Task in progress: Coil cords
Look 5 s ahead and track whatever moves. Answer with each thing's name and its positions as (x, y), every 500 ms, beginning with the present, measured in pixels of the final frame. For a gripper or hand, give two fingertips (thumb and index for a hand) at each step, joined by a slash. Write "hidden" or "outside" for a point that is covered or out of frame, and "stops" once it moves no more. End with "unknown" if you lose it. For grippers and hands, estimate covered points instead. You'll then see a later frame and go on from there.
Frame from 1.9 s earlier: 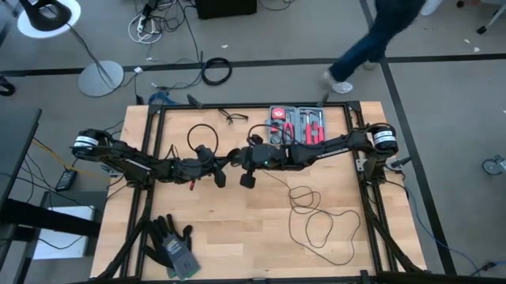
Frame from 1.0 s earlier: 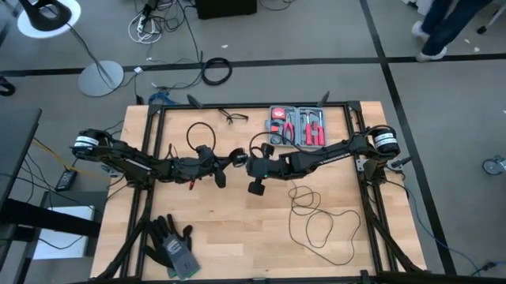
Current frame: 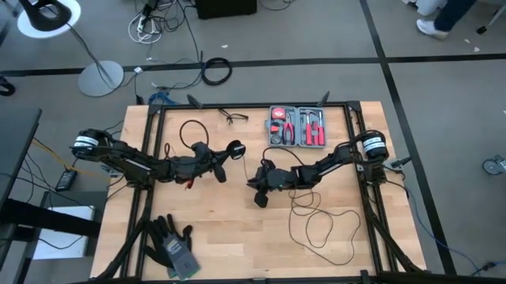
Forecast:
black cord spool: (236, 150) (232, 149) (232, 147) (231, 146) (232, 146) (235, 149) (237, 157) (239, 161) (241, 161) (241, 163) (242, 166)
human hand: outside outside outside outside outside outside outside outside (398, 31)/(398, 39) (343, 39)/(342, 46) (250, 62)/(252, 69)
robot's left gripper: (231, 151)/(231, 151) (227, 150)/(227, 150) (227, 149)/(227, 149) (227, 148)/(227, 148) (227, 148)/(227, 148) (230, 150)/(230, 150) (233, 160)/(233, 160) (233, 161)/(233, 161) (238, 161)/(238, 161) (238, 164)/(238, 164) (236, 166)/(236, 166)
robot's right gripper: (248, 185)/(249, 182) (266, 174)/(268, 171) (255, 168)/(257, 163) (252, 165)/(253, 161) (251, 165)/(251, 165) (227, 175)/(227, 175) (232, 170)/(232, 170) (236, 168)/(236, 168) (231, 175)/(231, 175) (229, 170)/(229, 170) (241, 161)/(241, 161)

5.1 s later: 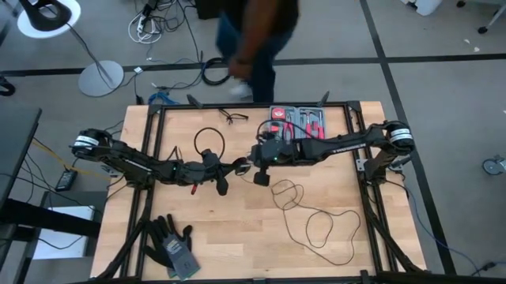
black cord spool: (242, 166) (242, 166) (242, 165) (241, 161) (240, 157) stops
human hand: (229, 68)/(232, 75) (164, 62)/(168, 69) (85, 92)/(90, 99) outside outside outside outside outside outside outside outside
robot's left gripper: (236, 166)/(236, 166) (236, 166)/(236, 166) (236, 165)/(236, 165) (234, 161)/(234, 161) stops
robot's right gripper: (249, 158)/(249, 158) (262, 164)/(263, 163) (263, 161)/(265, 157) (258, 168)/(259, 163) (262, 177)/(263, 172) (254, 178)/(255, 174) (247, 174)/(248, 170) (239, 177)/(239, 177) (255, 167)/(255, 167) (279, 182)/(280, 179) (276, 178)/(278, 173)

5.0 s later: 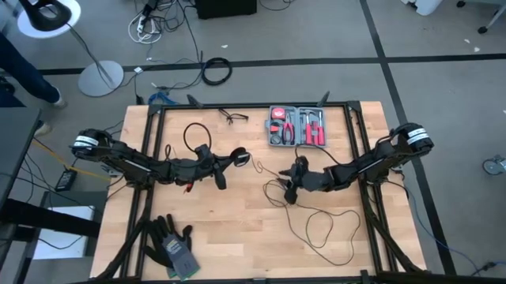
robot's left gripper: (235, 158)/(235, 158) (235, 157)/(235, 157) (235, 157)/(235, 157) (236, 159)/(236, 159) (231, 147)/(231, 147) (237, 156)/(237, 156) (245, 161)/(245, 161) (236, 157)/(236, 157) stops
robot's right gripper: (276, 178)/(278, 173) (262, 171)/(264, 165) (258, 165)/(258, 165) (259, 157)/(259, 157) (258, 176)/(258, 176) (268, 189)/(268, 189) (276, 193)/(277, 192) (281, 178)/(282, 175) (265, 179)/(266, 176) (269, 181)/(270, 178) (267, 175)/(269, 170)

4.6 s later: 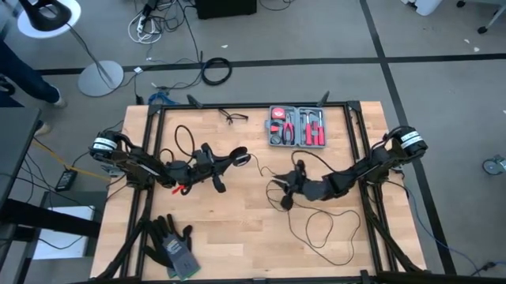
robot's right gripper: (273, 179)/(274, 176) (265, 177)/(267, 171) (263, 179)/(265, 172) (261, 178)/(263, 173) (263, 173)/(263, 172) (248, 167)/(248, 167) (239, 169)/(239, 169) (261, 157)/(261, 157) (258, 170)/(259, 167) (255, 178)/(256, 174) (248, 176)/(249, 171)

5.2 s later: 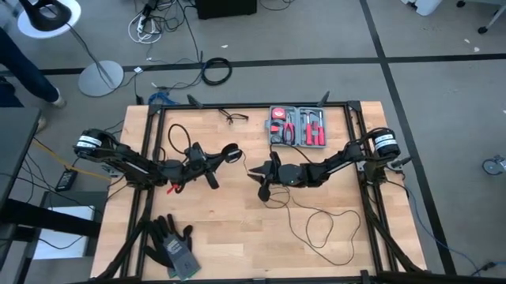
black cord spool: (232, 153) (233, 151) (236, 150) (246, 152) (246, 152) (244, 151) (243, 159) (241, 157) (240, 158) (239, 160) (235, 162)
robot's left gripper: (227, 154)/(227, 154) (229, 153)/(229, 153) (231, 151)/(231, 151) (241, 152)/(241, 152) (241, 154)/(241, 154) (239, 152)/(239, 152) (236, 159)/(236, 159) (234, 157)/(234, 157) (231, 153)/(231, 153) (234, 161)/(234, 161) (229, 162)/(229, 162)
robot's right gripper: (248, 175)/(249, 171) (248, 170)/(248, 170) (245, 168)/(245, 168) (240, 171)/(240, 171) (242, 169)/(242, 169) (251, 170)/(251, 170) (253, 157)/(253, 157) (254, 160)/(254, 160) (269, 168)/(269, 168) (279, 172)/(279, 172) (275, 172)/(277, 169)

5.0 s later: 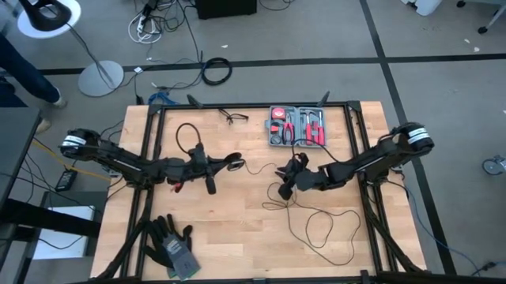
black cord spool: (235, 162) (233, 159) (233, 159) (233, 158) (232, 154) (236, 155) (238, 160) (232, 155) (226, 151) stops
robot's left gripper: (229, 162)/(229, 162) (228, 159)/(228, 159) (228, 158)/(228, 158) (228, 158)/(228, 158) (227, 154)/(227, 154) (231, 156)/(231, 156) (233, 161)/(233, 161) (227, 156)/(227, 156) (222, 152)/(222, 152) stops
robot's right gripper: (275, 172)/(277, 169) (264, 175)/(265, 171) (251, 172)/(253, 168) (255, 172)/(255, 171) (244, 170)/(244, 170) (231, 167)/(231, 167) (249, 156)/(249, 155) (254, 170)/(255, 168) (251, 172)/(251, 170) (242, 165)/(245, 159) (242, 163)/(244, 158)

